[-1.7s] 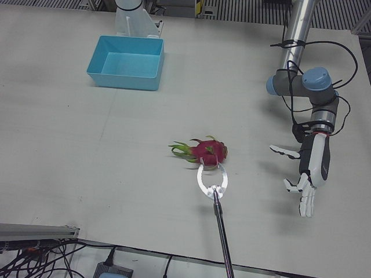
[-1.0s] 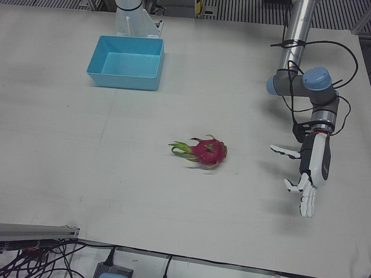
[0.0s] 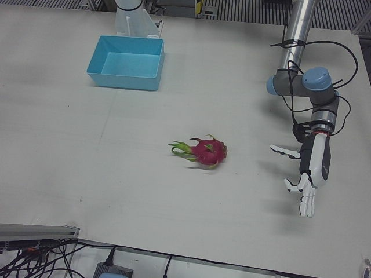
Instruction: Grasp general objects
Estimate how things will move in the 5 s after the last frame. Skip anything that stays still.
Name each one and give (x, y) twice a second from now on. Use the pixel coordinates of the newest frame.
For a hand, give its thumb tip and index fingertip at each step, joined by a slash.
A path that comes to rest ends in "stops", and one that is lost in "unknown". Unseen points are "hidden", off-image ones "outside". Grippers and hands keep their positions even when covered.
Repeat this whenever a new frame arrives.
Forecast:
five-fingered robot hand: (271, 147)/(285, 180) (270, 147)/(285, 180) (270, 146)/(284, 179) (268, 145)/(282, 179) (260, 139)/(271, 173) (249, 131)/(256, 165) (233, 117)/(231, 154) (218, 108)/(209, 148) (208, 111)/(196, 155) (206, 117)/(197, 163) (209, 125)/(206, 173)

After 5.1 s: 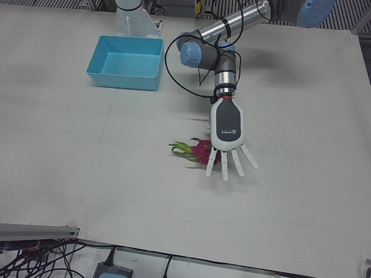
pink dragon fruit: (203, 152) (203, 152) (203, 152) (204, 152) (205, 152) (206, 152) (206, 152) (206, 152) (199, 146) (191, 139) (159, 108)
five-fingered robot hand: (210, 126)/(208, 175) (208, 128)/(205, 177) (206, 130)/(203, 179) (204, 132)/(201, 180) (204, 134)/(203, 182) (204, 136)/(206, 184) (204, 137)/(207, 178) (205, 137)/(208, 172) (197, 130)/(202, 166) (188, 123)/(195, 160) (161, 96)/(155, 129)

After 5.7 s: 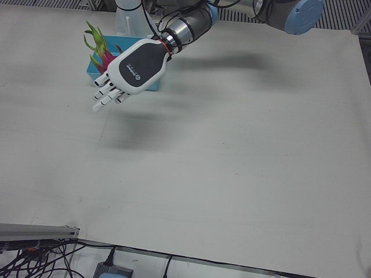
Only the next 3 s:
pink dragon fruit: (111, 63) (98, 46) (86, 31) (91, 29) (93, 30) (95, 31) (97, 32)
five-fingered robot hand: (121, 57)/(96, 83) (108, 42)/(80, 63) (97, 28)/(66, 45) (104, 25)/(70, 39) (106, 24)/(72, 38) (108, 23)/(73, 37) (109, 23)/(74, 37)

